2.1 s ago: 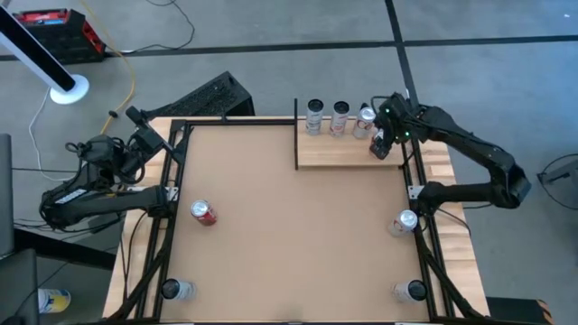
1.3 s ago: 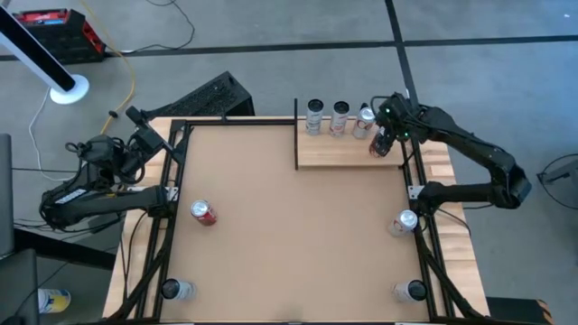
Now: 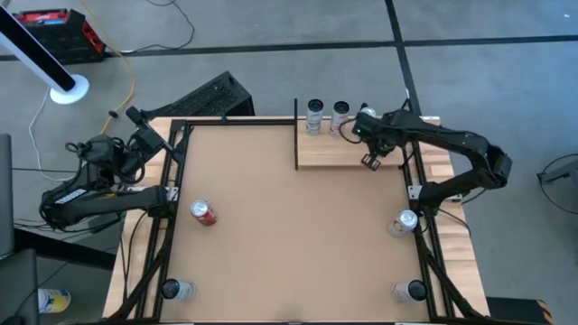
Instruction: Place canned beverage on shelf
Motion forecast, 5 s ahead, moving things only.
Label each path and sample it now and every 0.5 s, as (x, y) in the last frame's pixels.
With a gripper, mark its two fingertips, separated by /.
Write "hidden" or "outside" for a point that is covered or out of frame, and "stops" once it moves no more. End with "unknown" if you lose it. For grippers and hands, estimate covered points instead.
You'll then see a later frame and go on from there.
red soda can: (383, 141) (384, 137) (386, 131) (387, 125) stops
robot's left gripper: (173, 104)/(194, 126) (173, 104)/(194, 126) (173, 104)/(194, 126) (173, 104)/(194, 126) (173, 104)/(194, 126) (173, 104)/(194, 126) (173, 104)/(194, 126) (173, 104)/(194, 126) (228, 161)/(225, 183) (205, 184)/(209, 204) (207, 196)/(207, 217)
robot's right gripper: (381, 148)/(381, 148) (389, 141)/(389, 141) (395, 135)/(395, 135) (394, 129)/(394, 129) (394, 131)/(394, 131) (394, 125)/(394, 125) (380, 162)/(380, 161) (346, 221)/(346, 220) (304, 246)/(304, 245) (303, 245)/(302, 244) (301, 241)/(301, 240)

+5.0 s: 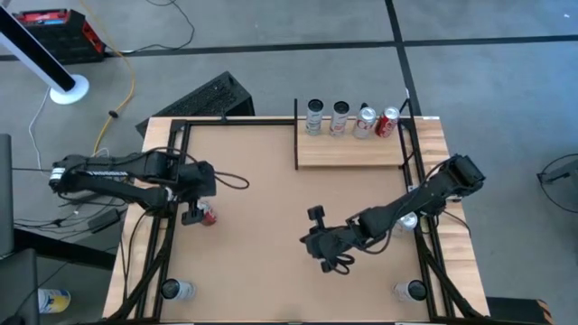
red soda can: (204, 213) (204, 213) (213, 213) (233, 212) (282, 213) (298, 214) stops
robot's left gripper: (207, 196)/(207, 217) (204, 203)/(205, 224) (207, 205)/(208, 223) (232, 200)/(231, 217) (292, 205)/(283, 221) (300, 206)/(292, 220) (301, 200)/(292, 218) (266, 176)/(258, 197) (231, 133)/(235, 154) (212, 111)/(223, 131) (212, 110)/(223, 130)
robot's right gripper: (301, 241)/(301, 240) (301, 242)/(301, 241) (301, 242)/(301, 241) (306, 243)/(306, 242) (322, 244)/(321, 243) (332, 243)/(332, 242) (331, 236)/(331, 235) (323, 223)/(323, 222) (301, 223)/(300, 214) (299, 224)/(295, 204) (301, 224)/(295, 203)

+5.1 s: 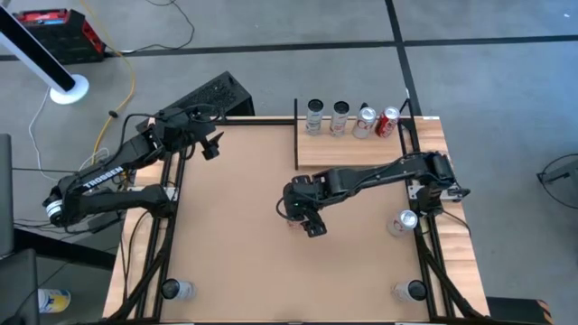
red soda can: (295, 215) (294, 214) (294, 214) (294, 214) (294, 214) (294, 213) (319, 193) (351, 168) (378, 148) (382, 145) (384, 144)
robot's right gripper: (301, 224)/(295, 203) (299, 220)/(293, 198) (295, 221)/(292, 199) (293, 220)/(294, 198) (295, 222)/(296, 200) (293, 219)/(295, 198) (304, 213)/(304, 197) (347, 182)/(349, 166) (374, 152)/(381, 138) (378, 145)/(387, 134) (379, 139)/(391, 125)

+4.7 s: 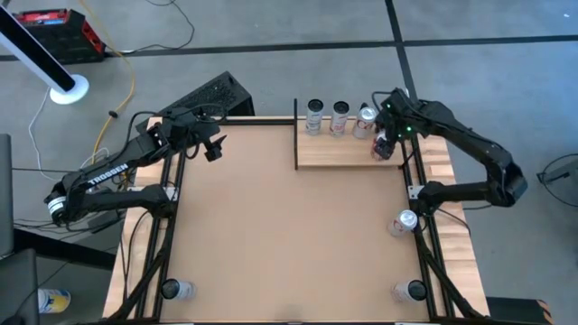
robot's right gripper: (378, 145)/(388, 133) (374, 136)/(385, 123) (368, 148)/(373, 141) (376, 143)/(377, 143) (380, 146)/(381, 146) (384, 145)/(385, 144) (378, 173)/(378, 173) (404, 218)/(404, 218) (398, 220)/(406, 210) (395, 222)/(406, 206) (416, 239)/(430, 226)

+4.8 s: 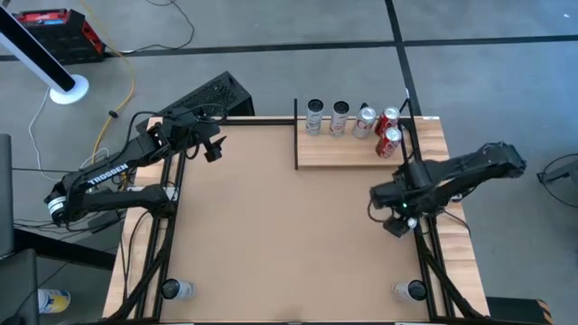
silver soda can: (403, 223) (403, 223) (403, 223) (403, 223) (403, 223) (392, 219) (367, 190) (359, 156) (363, 144) stops
robot's right gripper: (404, 232)/(416, 219) (411, 226)/(426, 215) (403, 227)/(417, 214) (401, 227)/(418, 213) (399, 229)/(416, 215) (400, 229)/(412, 216) (369, 203)/(378, 187) (360, 166)/(365, 150) (369, 153)/(375, 137) stops

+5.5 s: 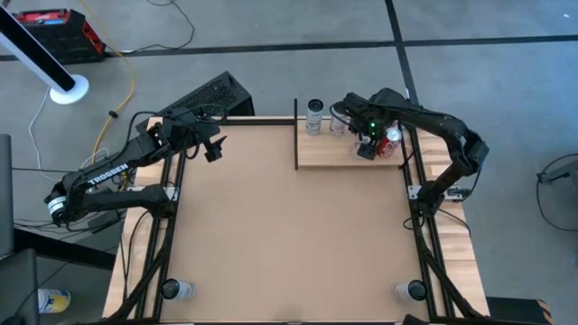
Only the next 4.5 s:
robot's right gripper: (371, 152)/(379, 134) (358, 146)/(367, 126) (348, 147)/(350, 140) (351, 141)/(351, 140) (357, 140)/(357, 140) (353, 138)/(354, 138) (364, 214)/(364, 213) (393, 274)/(394, 272) (406, 285)/(411, 280) (412, 295)/(432, 280)

